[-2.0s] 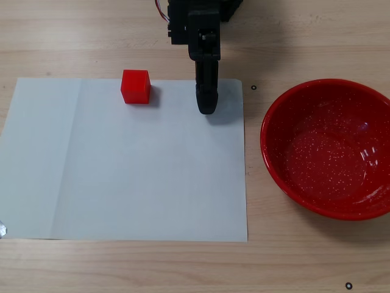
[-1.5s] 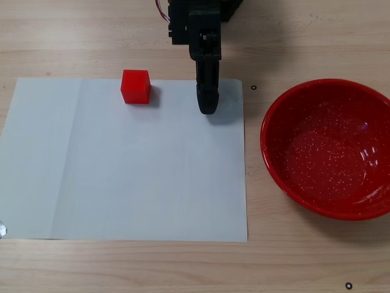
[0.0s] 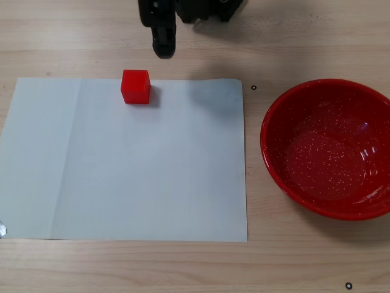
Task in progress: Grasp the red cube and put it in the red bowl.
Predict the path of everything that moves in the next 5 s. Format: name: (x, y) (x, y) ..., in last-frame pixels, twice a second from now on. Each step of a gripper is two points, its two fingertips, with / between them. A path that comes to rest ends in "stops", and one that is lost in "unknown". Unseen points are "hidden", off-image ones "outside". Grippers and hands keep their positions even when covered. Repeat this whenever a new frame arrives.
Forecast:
red cube: (136, 87) (136, 87) (136, 87) (136, 87) (136, 87) (136, 87) (136, 87) (135, 87) (133, 87) (133, 75) (174, 65)
black robot gripper: (165, 57)/(165, 51) (146, 74)/(146, 62) (134, 101)/(137, 62) (130, 122)/(134, 66) (137, 128)/(139, 70) (138, 130)/(140, 72) (137, 126)/(139, 73) (138, 118)/(139, 75) (136, 110)/(137, 75) (136, 98)/(138, 61) (182, 87)/(176, 53)

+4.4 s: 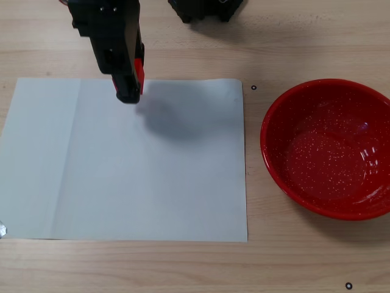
red cube: (127, 77) (157, 66) (242, 60) (318, 81) (344, 123) (347, 162) (340, 171) (331, 172) stops
black robot gripper: (129, 101)/(133, 63) (163, 89)/(160, 54) (257, 80)/(237, 48) (341, 97)/(302, 74) (368, 135)/(324, 117) (370, 150)/(318, 131) (355, 139)/(317, 123) (338, 123)/(321, 112) (277, 112)/(266, 104) (213, 110)/(208, 103) (215, 117)/(211, 111)

